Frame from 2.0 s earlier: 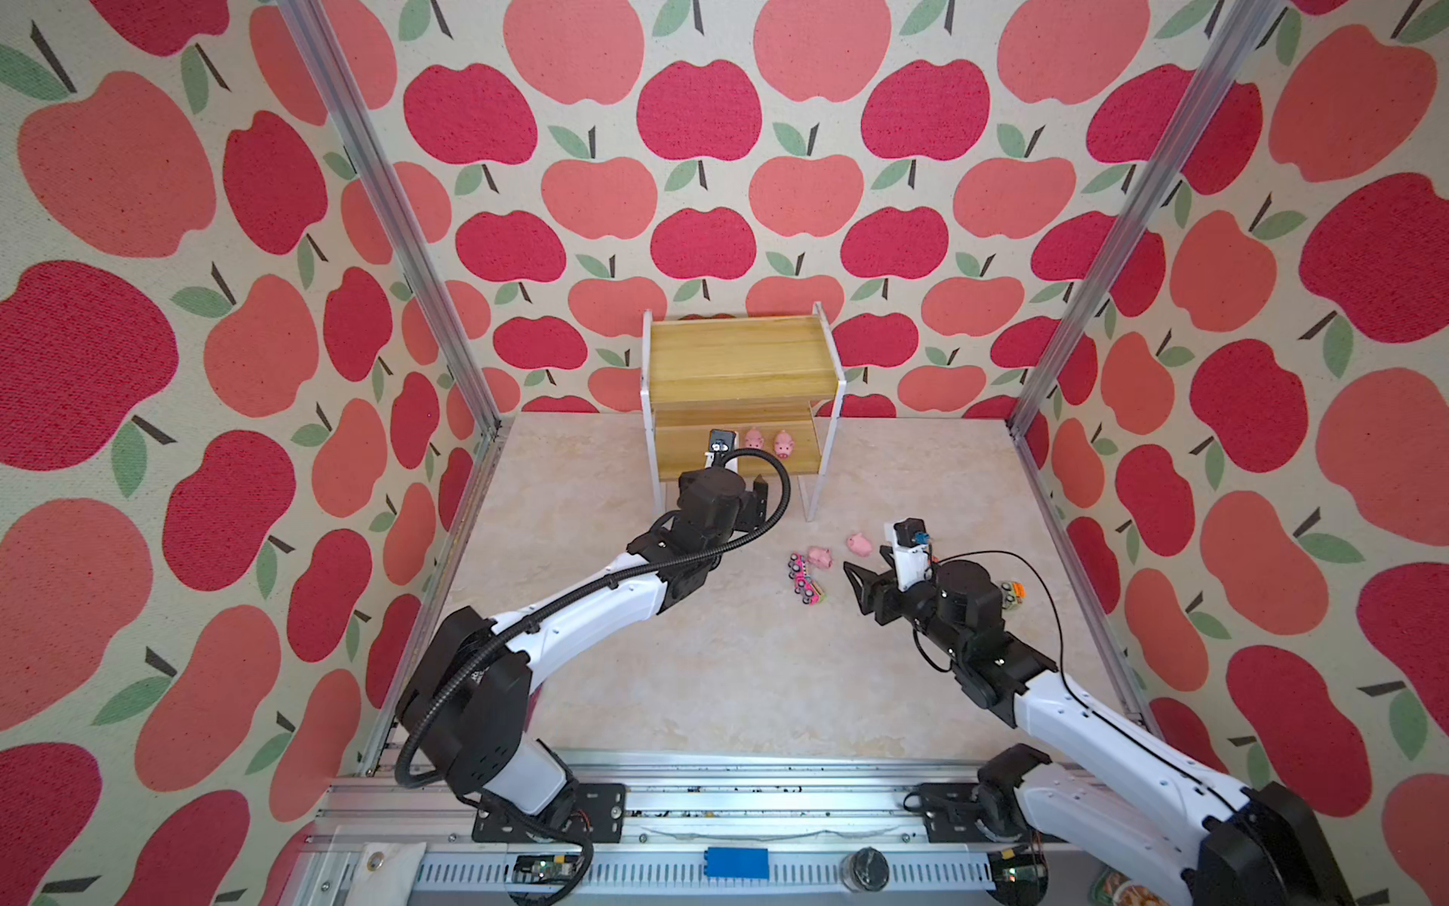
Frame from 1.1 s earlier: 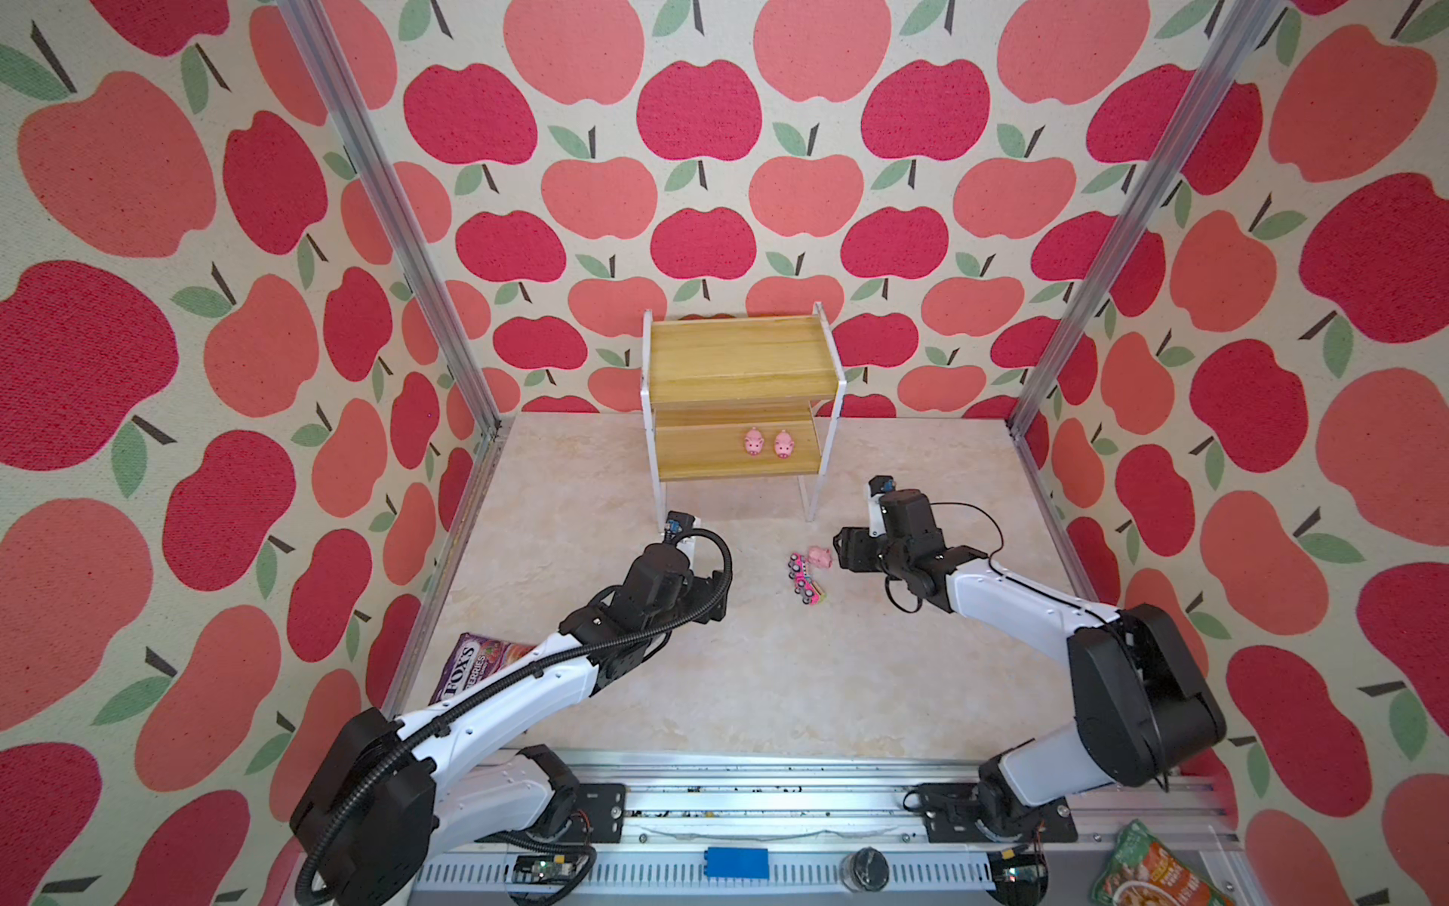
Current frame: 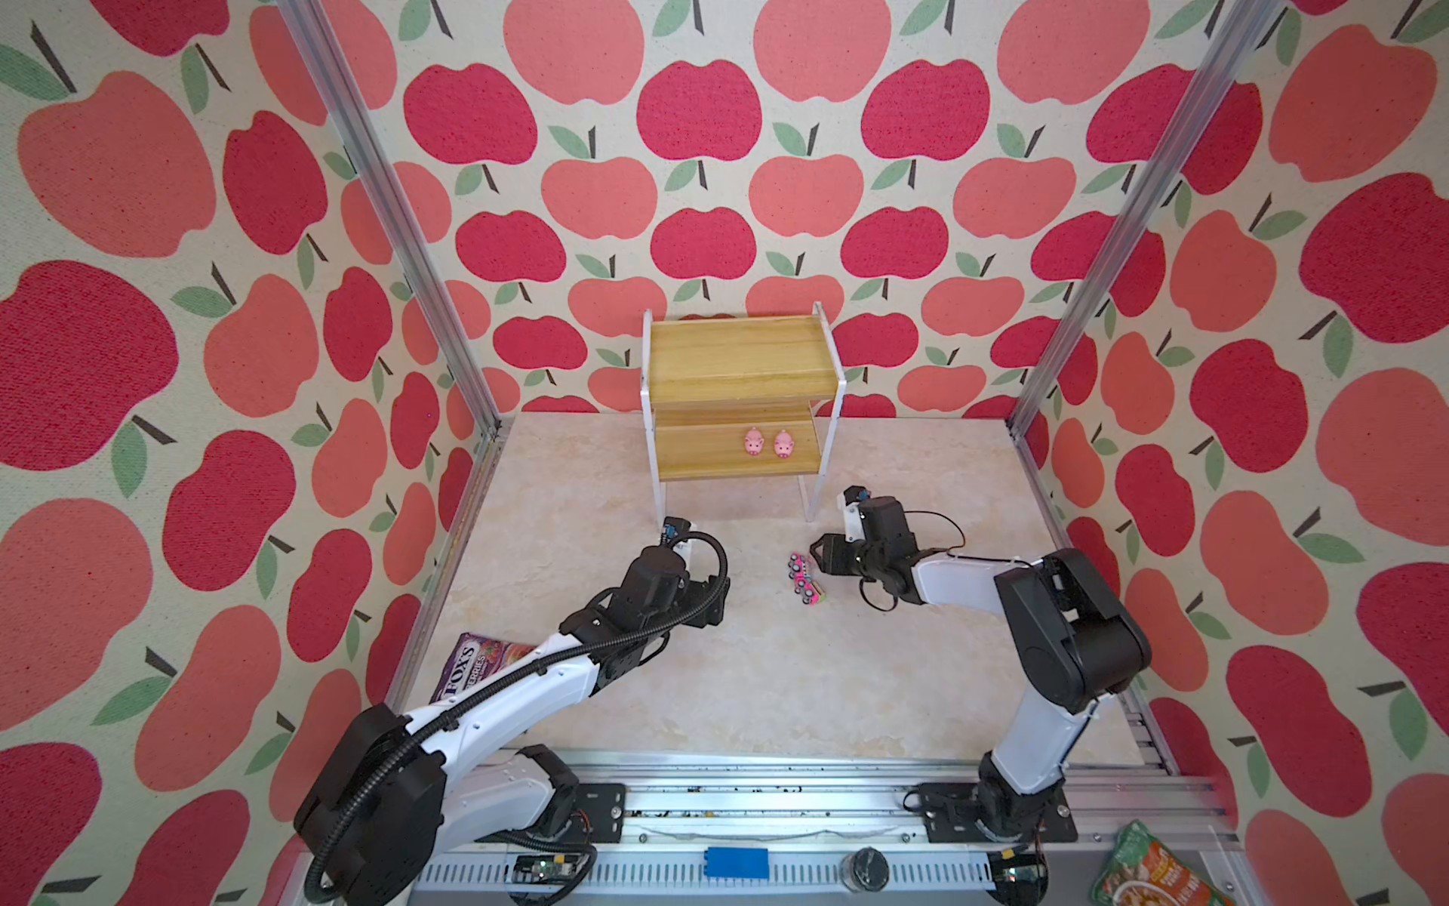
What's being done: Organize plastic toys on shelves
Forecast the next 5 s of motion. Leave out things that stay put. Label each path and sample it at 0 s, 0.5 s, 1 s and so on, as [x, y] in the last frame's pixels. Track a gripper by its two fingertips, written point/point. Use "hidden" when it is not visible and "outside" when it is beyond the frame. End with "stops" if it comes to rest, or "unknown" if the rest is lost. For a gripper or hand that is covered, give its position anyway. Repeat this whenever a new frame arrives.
robot's left gripper: [683, 574]/[728, 582] [683, 575]/[728, 583] [682, 573]/[727, 581] [639, 563]/[683, 558] [604, 580]/[646, 564] [597, 549]/[643, 536] [609, 540]/[656, 537] stops
robot's right gripper: [811, 549]/[832, 550] [814, 550]/[821, 550] [814, 549]/[817, 548] [770, 568]/[774, 565] [717, 589]/[720, 586] [700, 607]/[721, 581] [710, 598]/[735, 567] [713, 605]/[740, 578] [710, 598]/[736, 574] stops

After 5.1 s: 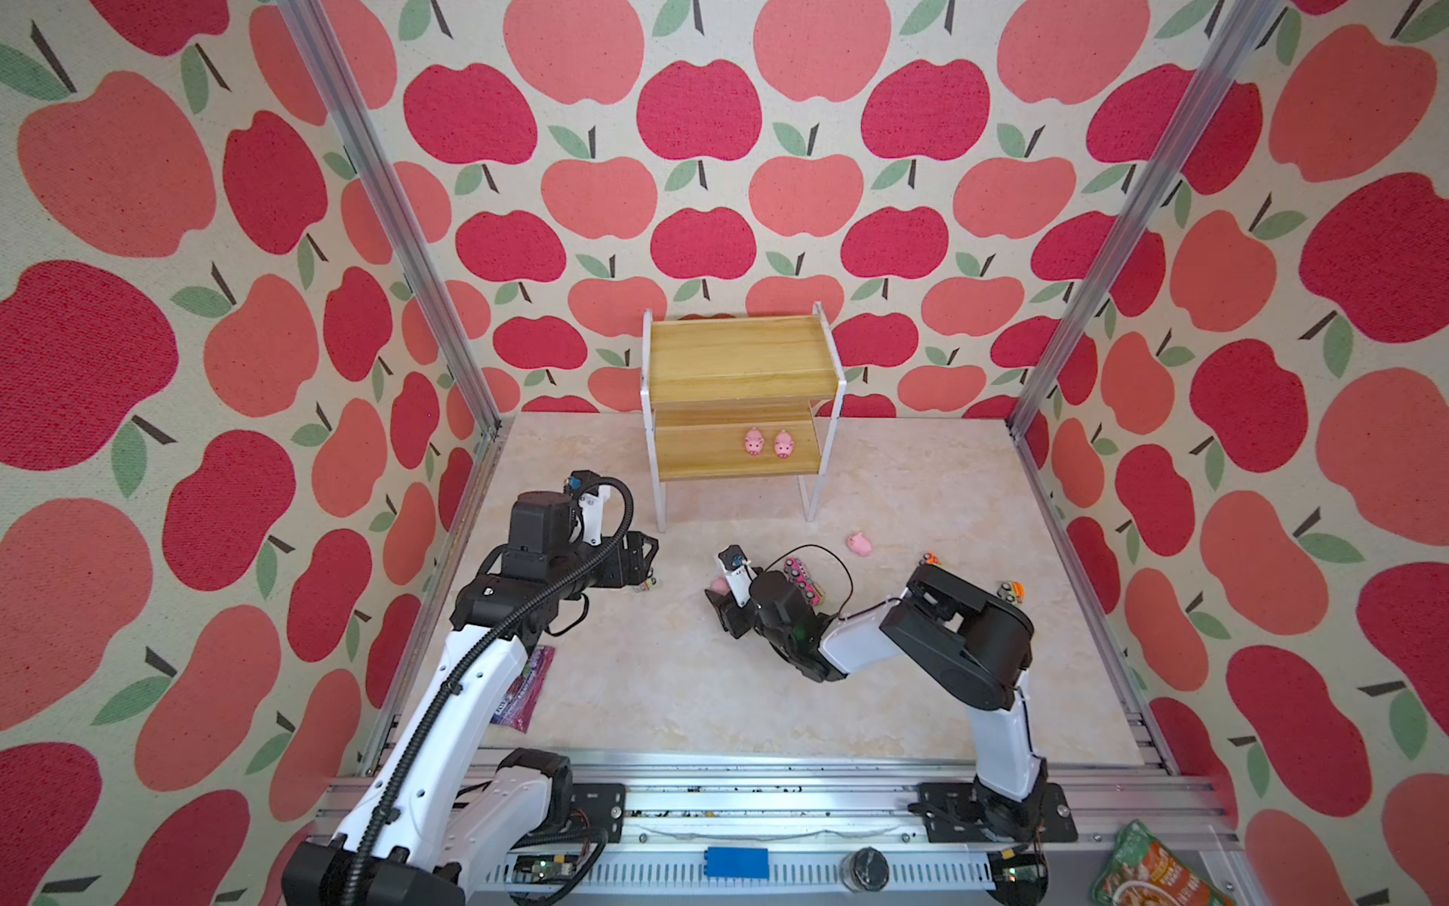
pink toy pig: [720, 589] [722, 589] [722, 589] [721, 583] [716, 545] [706, 473] [709, 462] hidden hidden [709, 448] [709, 448]
robot's left gripper: [610, 544]/[656, 544] [611, 544]/[657, 544] [610, 544]/[656, 544] [610, 545]/[656, 545] [601, 543]/[648, 542] [583, 540]/[631, 536] stops
robot's right gripper: [707, 592]/[732, 573] [715, 597]/[740, 580] [714, 597]/[739, 579] [718, 594]/[734, 582] [706, 553]/[720, 543] [700, 480]/[717, 472] [705, 454]/[722, 449] [703, 443]/[720, 439] [702, 446]/[721, 441] [702, 457]/[732, 450] [705, 509]/[743, 497]

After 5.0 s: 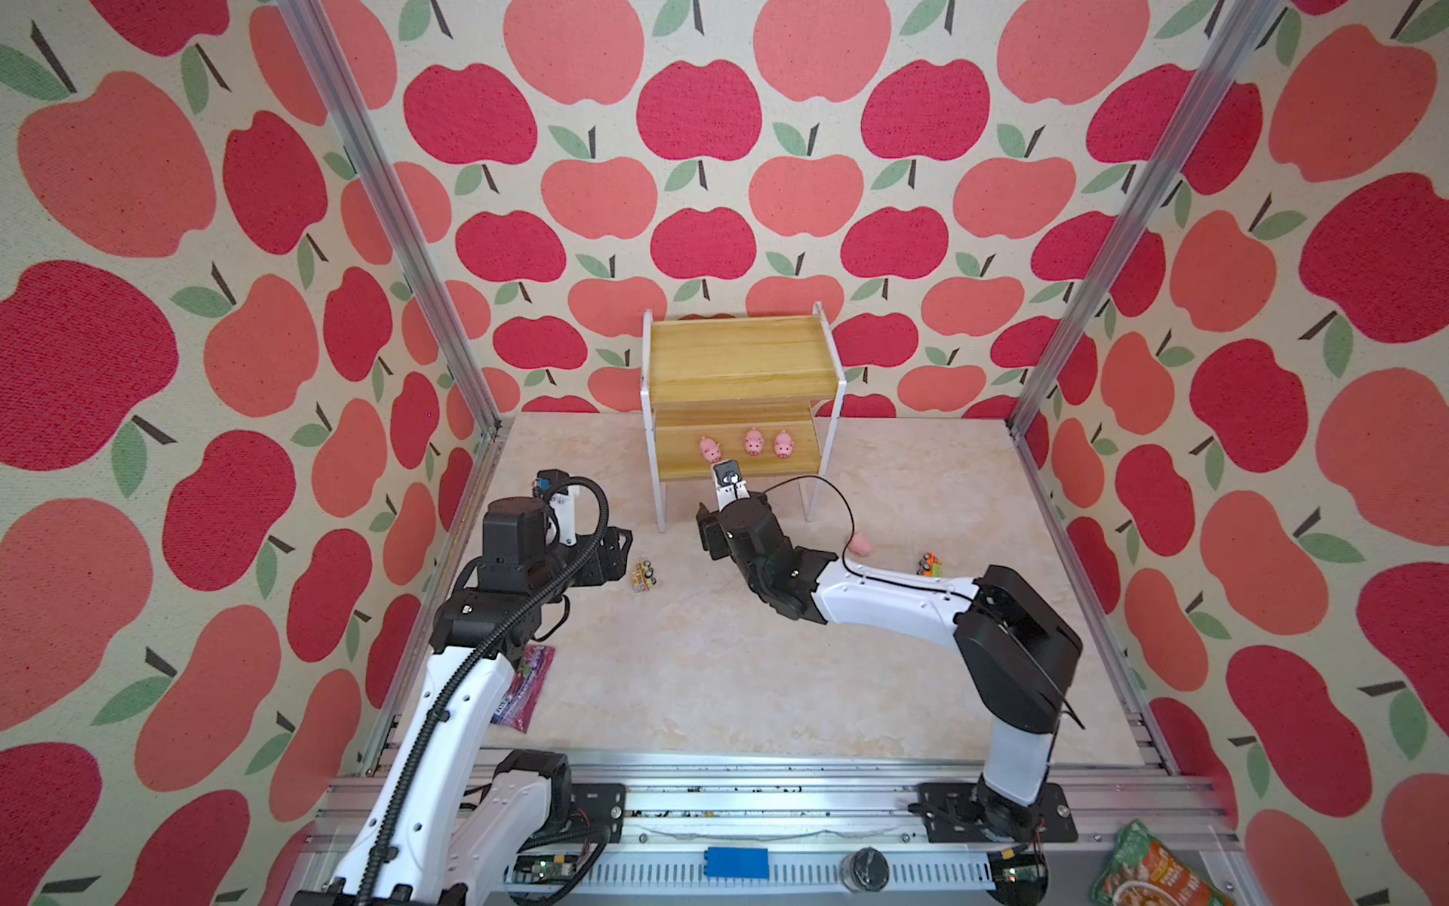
pink toy pig: [858, 544] hidden hidden hidden hidden hidden hidden hidden hidden hidden [702, 609]
robot's left gripper: [582, 539]/[630, 535] [597, 542]/[645, 542] [610, 545]/[657, 548] [610, 546]/[657, 549] [610, 546]/[657, 549] [610, 546]/[657, 549] [607, 546]/[654, 548] [600, 545]/[647, 545] [595, 544]/[643, 544] [594, 545]/[643, 545] [611, 553]/[658, 560]
robot's right gripper: [703, 504]/[740, 492] [802, 533]/[844, 532] [853, 539]/[893, 549] [843, 527]/[878, 545] [844, 533]/[875, 552] [849, 536]/[870, 548] [850, 540]/[869, 546] [737, 574]/[756, 566] [693, 609]/[711, 597] [690, 612]/[715, 591] [714, 607]/[738, 581]

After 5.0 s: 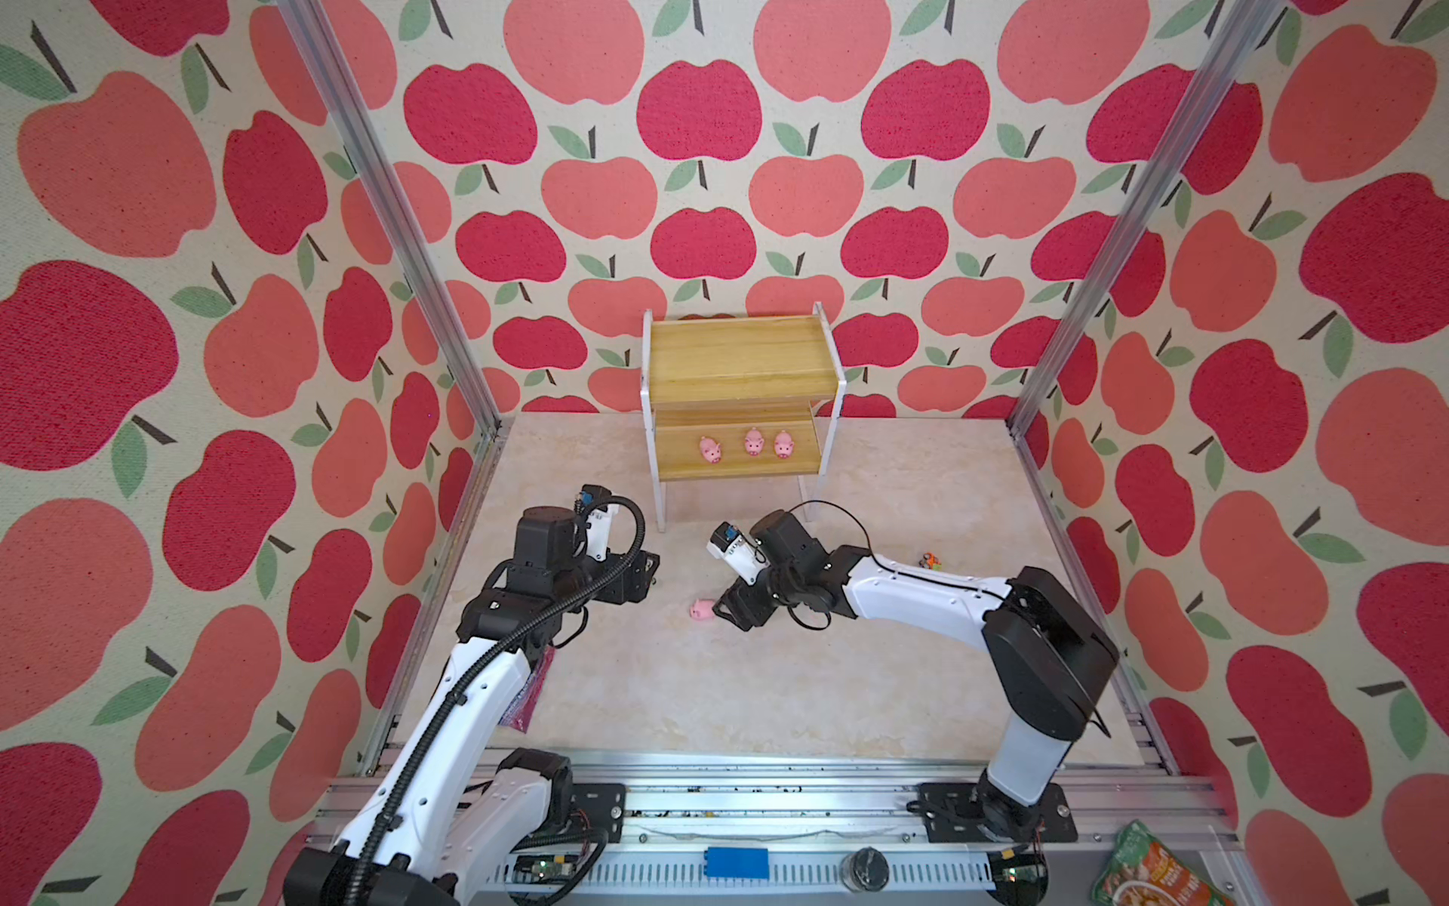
pink toy pig: [702, 609] [702, 609] [702, 605] [702, 598] [702, 598] hidden [702, 598] [702, 598] [709, 574] [713, 501] hidden
robot's left gripper: [611, 553]/[658, 560] [615, 554]/[661, 563] [615, 555]/[661, 563] [647, 567]/[693, 581] [685, 593]/[728, 610] [688, 597]/[722, 612] [681, 595]/[715, 609] [690, 600]/[711, 608] [698, 584]/[712, 590] [700, 509]/[717, 513] [685, 474]/[701, 476]
robot's right gripper: [715, 611]/[738, 585] [716, 636]/[736, 609] [714, 608]/[735, 583] [717, 574]/[741, 552] [768, 534]/[795, 519] [782, 555]/[807, 540] [779, 557]/[803, 540] [781, 558]/[805, 541] [781, 558]/[805, 541] [787, 560]/[812, 544] [795, 559]/[820, 542]

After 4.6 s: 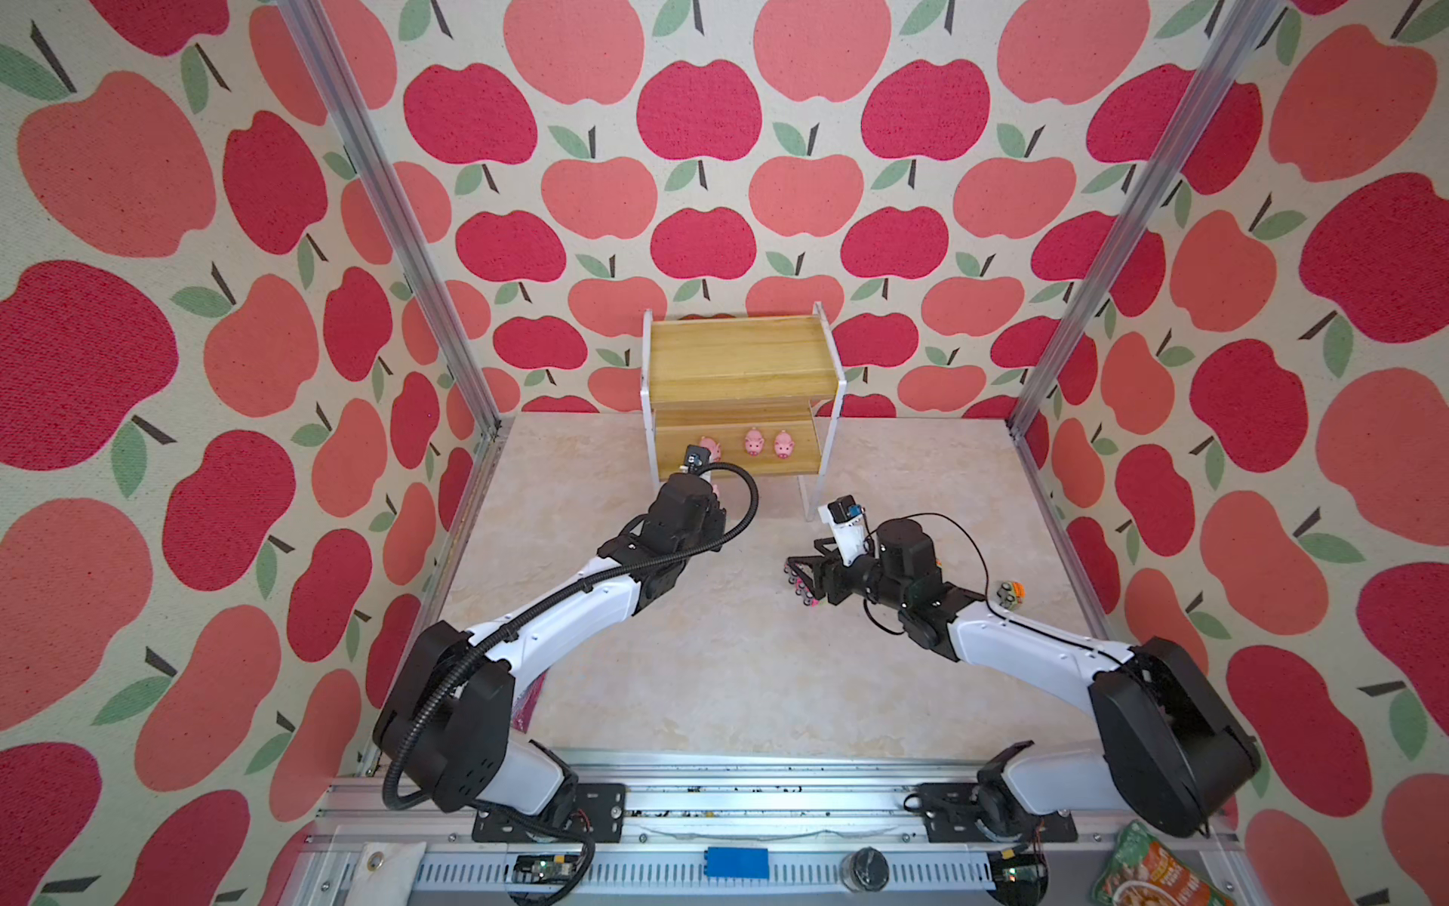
pink toy pig: [713, 485] hidden hidden hidden hidden hidden hidden hidden hidden [681, 446] [681, 446]
robot's left gripper: [698, 499]/[714, 503] [683, 473]/[700, 474] [681, 465]/[698, 465] [676, 460]/[692, 459] [676, 451]/[692, 450] [673, 450]/[694, 448] [672, 452]/[697, 451] [669, 460]/[703, 460] [668, 468]/[717, 471] [632, 514]/[683, 517] [653, 540]/[700, 547]
robot's right gripper: [790, 561]/[815, 545] [795, 560]/[821, 542] [797, 557]/[822, 539] [797, 557]/[823, 539] [797, 556]/[822, 537] [797, 556]/[822, 537] [796, 557]/[821, 538] [796, 557]/[820, 538] [796, 557]/[820, 538] [793, 568]/[818, 553] [814, 576]/[839, 571]

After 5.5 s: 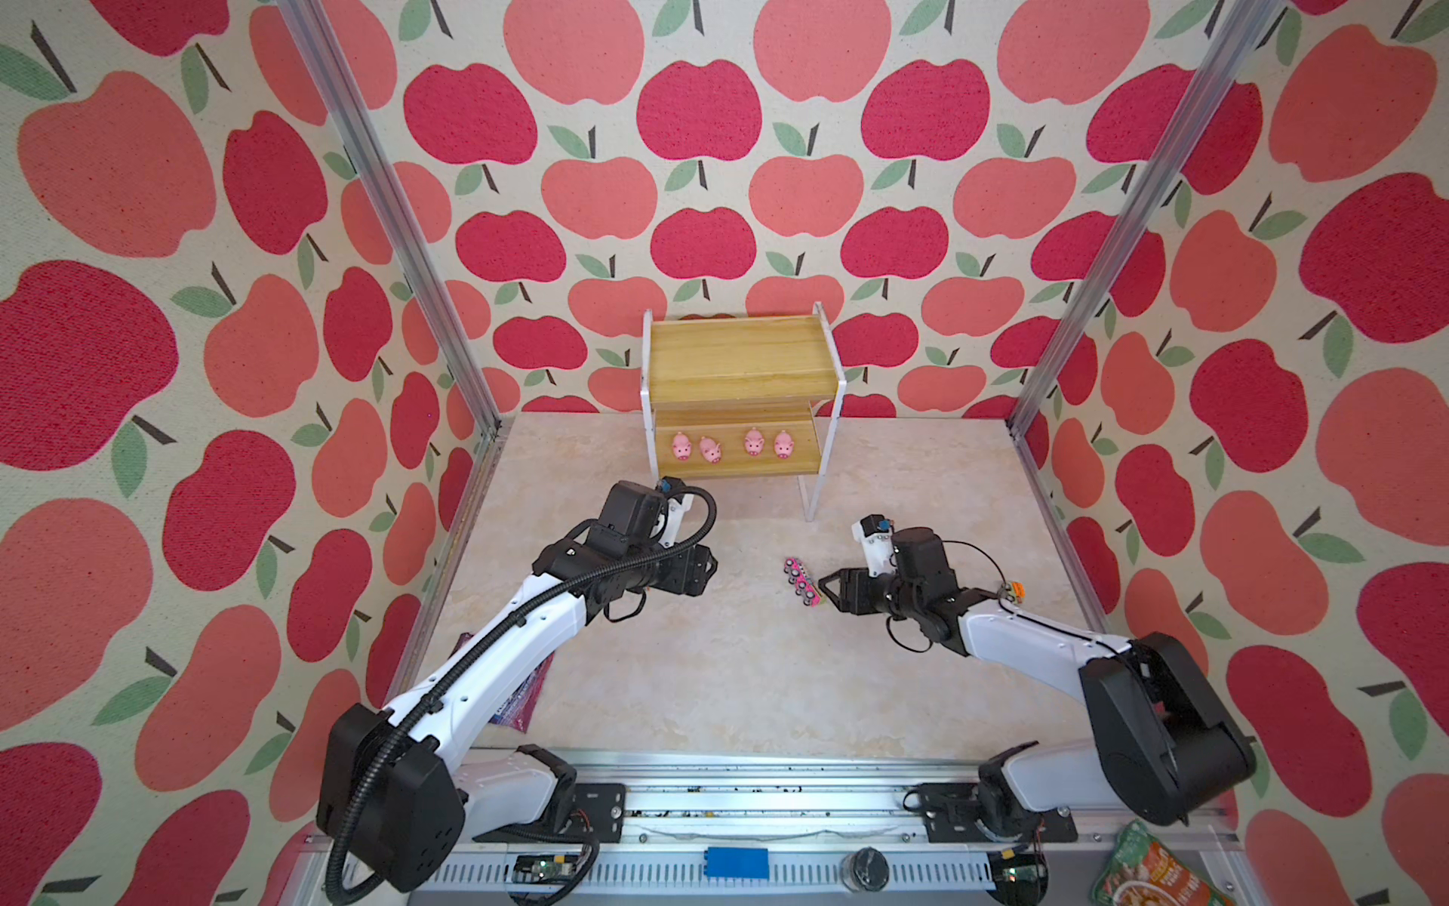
robot's left gripper: [672, 555]/[716, 566] [667, 541]/[712, 555] [646, 542]/[689, 552] [629, 532]/[673, 539] [612, 527]/[657, 532] stops
robot's right gripper: [820, 584]/[844, 583] [811, 588]/[833, 586] [801, 583]/[823, 579] [791, 598]/[816, 587] [801, 600]/[816, 592] [834, 593]/[851, 586] [839, 584]/[854, 574] [814, 595]/[829, 574] [801, 605]/[829, 579] [801, 577]/[834, 567] [809, 583]/[837, 577]

